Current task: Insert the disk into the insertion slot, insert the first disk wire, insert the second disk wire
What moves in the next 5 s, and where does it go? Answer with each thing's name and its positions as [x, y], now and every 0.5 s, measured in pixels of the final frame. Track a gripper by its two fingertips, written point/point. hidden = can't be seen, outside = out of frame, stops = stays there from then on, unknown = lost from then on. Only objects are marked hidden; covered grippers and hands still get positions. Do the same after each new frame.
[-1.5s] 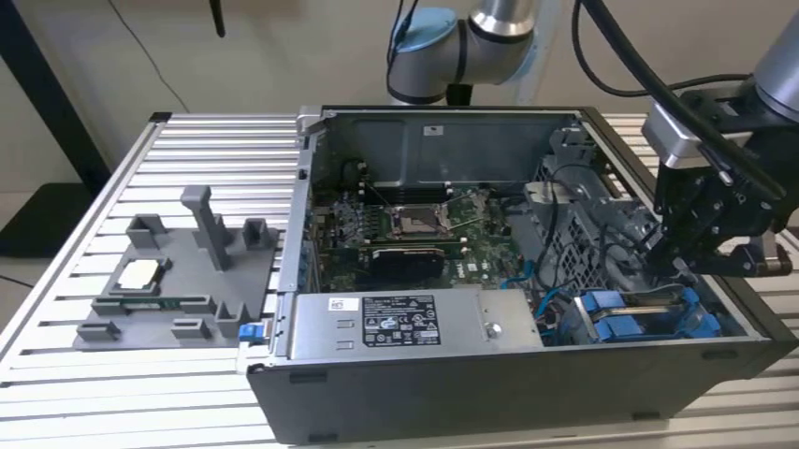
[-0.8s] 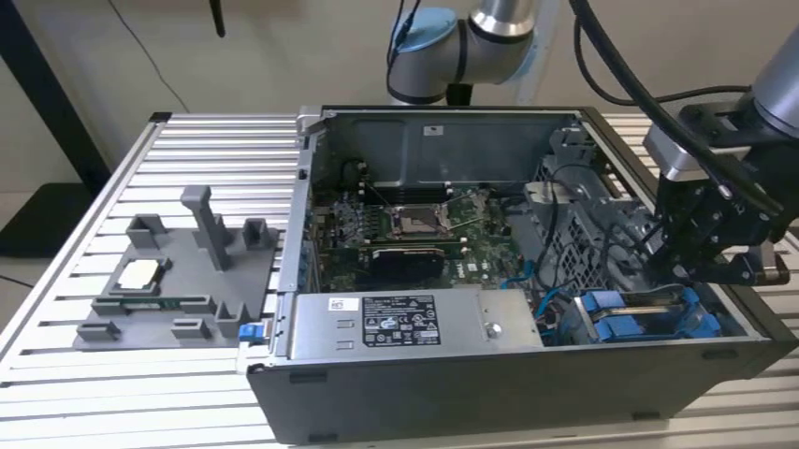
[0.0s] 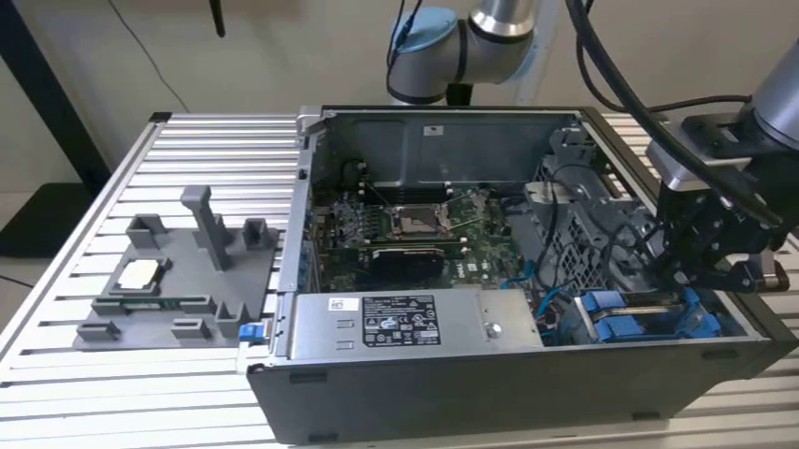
gripper: [661, 275]/[666, 283] [660, 280]/[665, 288] [660, 284]/[665, 292] [659, 285]/[665, 293] [658, 286]/[664, 294] [655, 290]/[660, 299] [658, 280]/[667, 295] [668, 266]/[677, 282] [675, 253]/[685, 268] [674, 242]/[684, 257] [673, 230]/[682, 245]

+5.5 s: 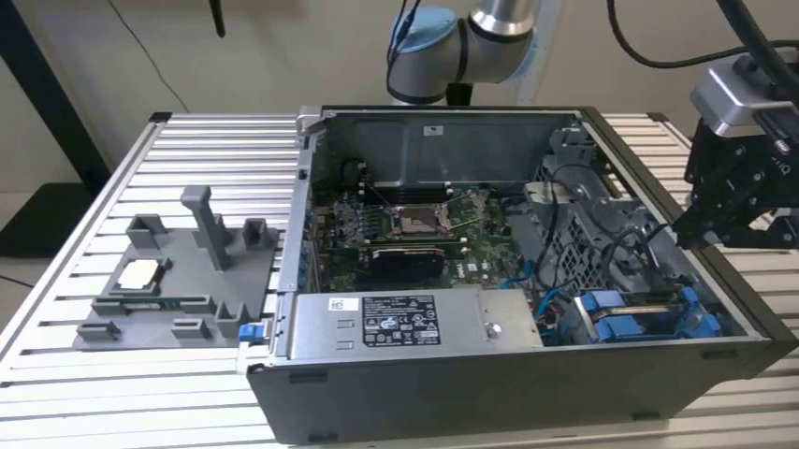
black disk data cable: [642, 242] [642, 242] [642, 242] [641, 240] [638, 236] [626, 235] [616, 237] [609, 242] [609, 243] [611, 245] [614, 248]
gripper: [683, 229]/[692, 245] [679, 219]/[687, 235] [681, 224]/[688, 240] [680, 225]/[686, 239] [684, 233]/[687, 239] [668, 233]/[671, 240] [647, 235]/[649, 241] [640, 249]/[642, 255] [640, 255]/[643, 262] [641, 257]/[644, 263] [649, 263]/[652, 269]

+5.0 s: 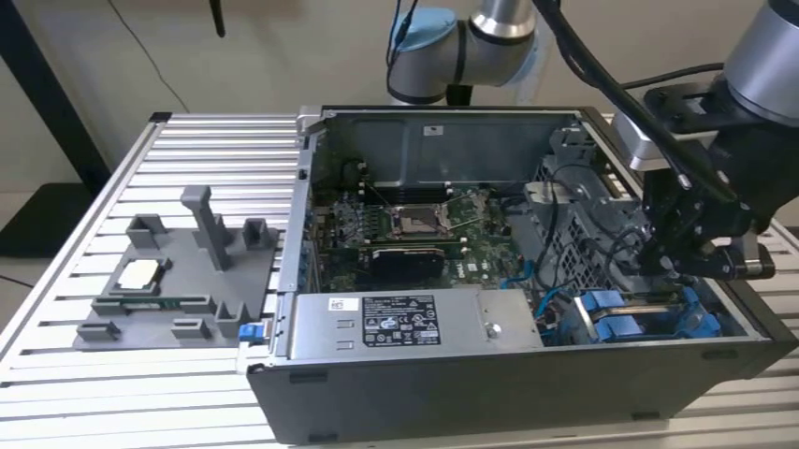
gripper: [649, 263]/[652, 269] [656, 266]/[659, 273] [656, 267]/[659, 273] [659, 267]/[662, 274] [662, 270]/[665, 276] [658, 272]/[662, 278] [651, 275]/[655, 281] [650, 276]/[653, 283] [651, 279]/[655, 285] stops

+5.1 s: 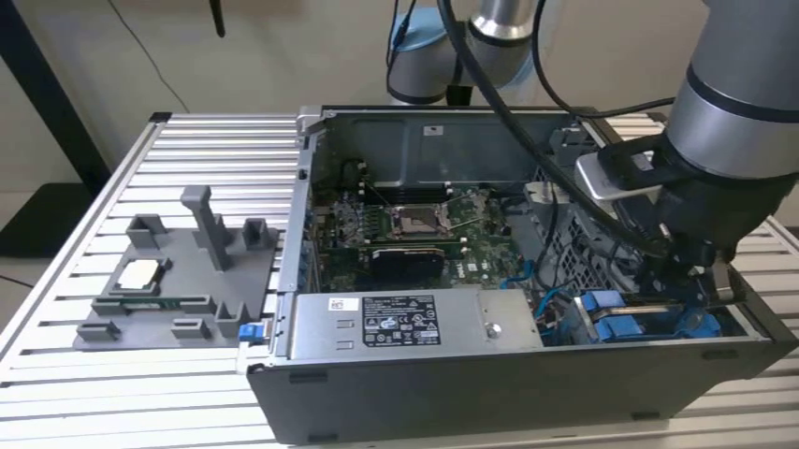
gripper: [649, 284]/[652, 290] [648, 284]/[651, 290] [647, 284]/[651, 290] [647, 286]/[650, 292] [646, 286]/[649, 292] [645, 287]/[648, 293] [644, 289]/[647, 295] [644, 287]/[648, 295] [644, 282]/[652, 296] [652, 272]/[659, 285] [660, 262]/[668, 276]

